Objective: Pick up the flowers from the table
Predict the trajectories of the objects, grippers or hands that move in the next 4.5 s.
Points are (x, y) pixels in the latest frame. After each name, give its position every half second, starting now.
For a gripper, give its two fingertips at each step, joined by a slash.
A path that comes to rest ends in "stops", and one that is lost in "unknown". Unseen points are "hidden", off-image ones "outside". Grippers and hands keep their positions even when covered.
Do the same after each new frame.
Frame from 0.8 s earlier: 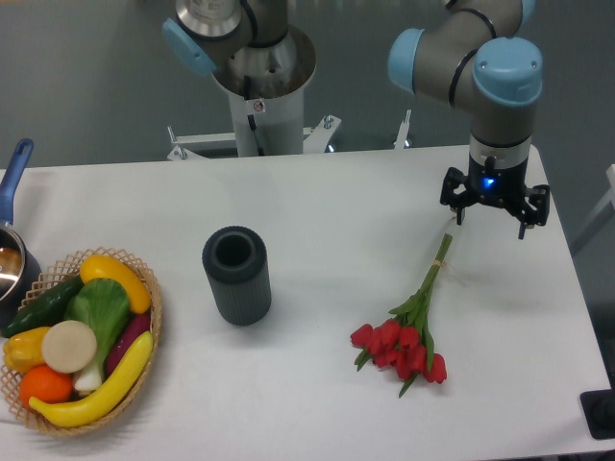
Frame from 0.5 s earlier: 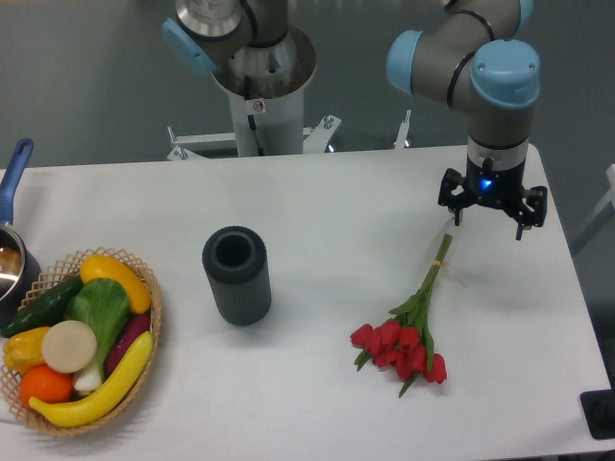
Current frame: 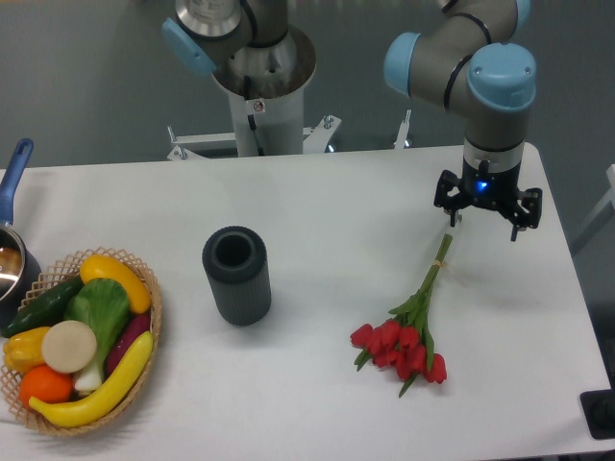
bunch of red tulips: (411, 325) (411, 325) (411, 325) (411, 325) (411, 325) (411, 325) (409, 323) (412, 315) (436, 300) (468, 285)
gripper: (512, 235)/(457, 222) (501, 236)/(447, 223) (494, 238)/(441, 224) (482, 250)/(431, 234) (466, 279)/(417, 260) (453, 291)/(407, 270) (437, 289)/(417, 280) (431, 281)/(429, 280) (460, 261)/(457, 260) (487, 246)/(484, 245)

